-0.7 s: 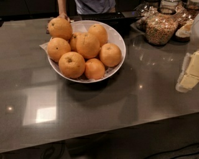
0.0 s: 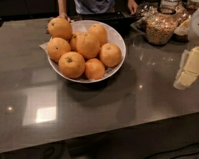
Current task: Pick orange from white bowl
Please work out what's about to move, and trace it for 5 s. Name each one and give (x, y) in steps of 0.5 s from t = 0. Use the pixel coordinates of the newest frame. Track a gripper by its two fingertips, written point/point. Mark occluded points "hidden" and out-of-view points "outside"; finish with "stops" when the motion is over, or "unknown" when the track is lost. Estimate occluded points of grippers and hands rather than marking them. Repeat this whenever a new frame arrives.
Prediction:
robot gripper: (179, 87)/(175, 32) (172, 77)/(171, 25) (156, 70)/(159, 22) (137, 64)/(144, 19) (121, 58)/(130, 16) (110, 56)/(120, 16) (102, 53)/(112, 15) (99, 50)/(108, 14) (97, 48)/(106, 14) (96, 45)/(105, 14) (94, 46)/(102, 16)

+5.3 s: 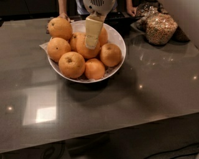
large orange: (88, 45) (88, 45) (88, 45) (88, 45) (88, 45) (88, 45) (88, 45) (88, 45) (86, 44) (90, 40) (94, 35)
robot gripper: (90, 48)/(98, 18) (88, 49)/(96, 20) (87, 50)/(94, 22) (86, 52)/(93, 25) (85, 53)/(92, 27) (85, 56)/(91, 31) (85, 56)/(90, 36) (85, 55)/(90, 36) (84, 53)/(89, 35) (88, 50)/(93, 30) (92, 47)/(97, 25)

